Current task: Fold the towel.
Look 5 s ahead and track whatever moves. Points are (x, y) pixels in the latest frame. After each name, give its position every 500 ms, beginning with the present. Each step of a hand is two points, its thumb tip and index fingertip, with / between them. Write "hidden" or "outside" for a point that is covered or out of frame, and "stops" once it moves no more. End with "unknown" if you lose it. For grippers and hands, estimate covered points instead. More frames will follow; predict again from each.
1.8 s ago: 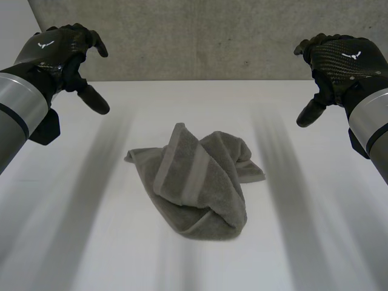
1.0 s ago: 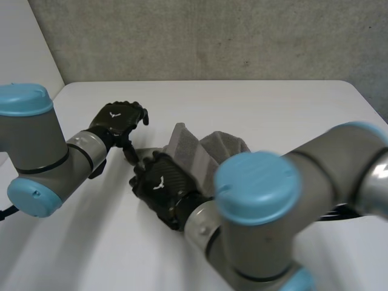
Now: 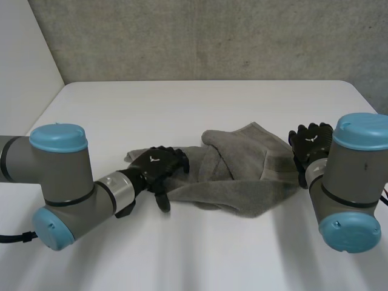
gray towel: (227, 170) (227, 170) (222, 163) (198, 130) (189, 21) (207, 165) (204, 167) (203, 166) (207, 166) (218, 168) (230, 170)
left hand: (166, 210)/(187, 172) (167, 204)/(180, 186) (168, 173)/(178, 158) (133, 77)/(143, 57) outside (135, 191)/(146, 181) (127, 193)/(136, 184) (125, 193)/(135, 183) (127, 189)/(138, 175) (135, 178)/(147, 155) (143, 170)/(156, 139)
right hand: (304, 186)/(293, 153) (282, 190)/(267, 155) (281, 169)/(269, 149) (266, 88)/(250, 66) outside (278, 221)/(241, 190) (261, 184)/(235, 141) (260, 177)/(241, 149) (269, 176)/(253, 156) (292, 183)/(273, 158) (315, 188)/(294, 160)

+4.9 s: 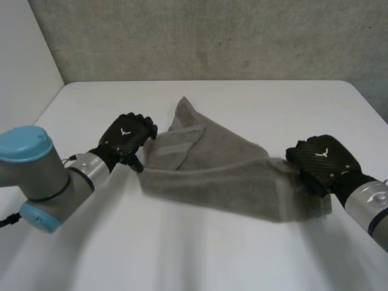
gray towel: (228, 170) (240, 169) (252, 168) (256, 166) (250, 153) (231, 128) (211, 134) (191, 149) (188, 167) stops
left hand: (141, 170)/(154, 138) (151, 172)/(166, 143) (162, 174)/(177, 147) (167, 165)/(179, 145) (144, 134)/(154, 120) (86, 81)/(96, 67) (80, 112)/(91, 97) (89, 162)/(98, 147) (98, 213)/(113, 186) (90, 220)/(103, 196) (89, 235)/(104, 212)
right hand: (311, 189)/(290, 161) (329, 184)/(312, 156) (348, 180)/(334, 151) (354, 176)/(340, 148) (354, 143)/(340, 114) (350, 73)/(336, 43) (325, 107)/(309, 82) (294, 168)/(277, 149) (312, 189)/(298, 165) (310, 192)/(297, 167) (309, 193)/(295, 169)

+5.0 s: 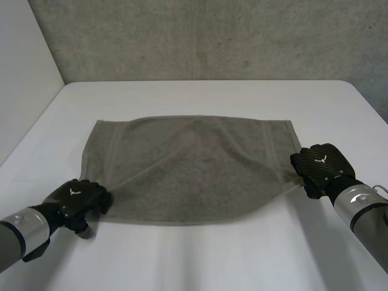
gray towel: (189, 168) (190, 166) (191, 164) (190, 165) (190, 165) (191, 159) (197, 159) (203, 167) (206, 160) stops
left hand: (89, 235)/(104, 212) (92, 220)/(107, 199) (91, 206)/(104, 187) (82, 199)/(94, 181) (73, 199)/(84, 183) (61, 184)/(69, 171) (59, 165)/(66, 153) (81, 159)/(89, 147) (96, 146)/(102, 133) (97, 154)/(103, 133) (99, 162)/(105, 134)
right hand: (309, 193)/(295, 169) (309, 197)/(295, 172) (309, 199)/(294, 175) (309, 201)/(294, 176) (309, 201)/(293, 177) (322, 188)/(307, 165) (337, 167)/(324, 145) (323, 156)/(311, 137) (308, 145)/(301, 129) (311, 161)/(301, 138) (314, 178)/(301, 147)

